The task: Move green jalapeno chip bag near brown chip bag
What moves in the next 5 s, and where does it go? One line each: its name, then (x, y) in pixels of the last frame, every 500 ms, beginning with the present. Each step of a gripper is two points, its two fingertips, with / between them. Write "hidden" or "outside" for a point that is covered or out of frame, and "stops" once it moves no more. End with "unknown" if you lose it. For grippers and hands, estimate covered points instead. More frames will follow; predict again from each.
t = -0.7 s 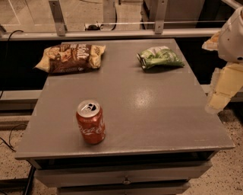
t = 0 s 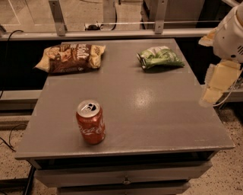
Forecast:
green jalapeno chip bag: (159, 58) (159, 58) (159, 58) (159, 58) (160, 57) (160, 57) (159, 57) (157, 55) (151, 57) (140, 58) (125, 56)
robot gripper: (204, 104)/(200, 42) (184, 85)/(187, 32) (170, 75)/(179, 31) (160, 70)/(174, 34) (156, 69)/(168, 40) (155, 66)/(163, 46) (156, 60)/(160, 49) (156, 57)/(160, 47) (151, 58)/(155, 47) (141, 60)/(145, 48) (125, 59)/(129, 46)

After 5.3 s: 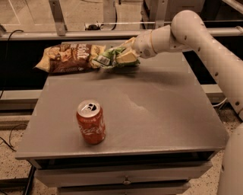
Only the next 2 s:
green jalapeno chip bag: (115, 58) (110, 60) (106, 61) (104, 62) (103, 62)
robot gripper: (117, 61)/(119, 48) (112, 63)/(113, 49) (107, 64)/(109, 49) (111, 70)/(116, 38) (125, 65)/(132, 28)

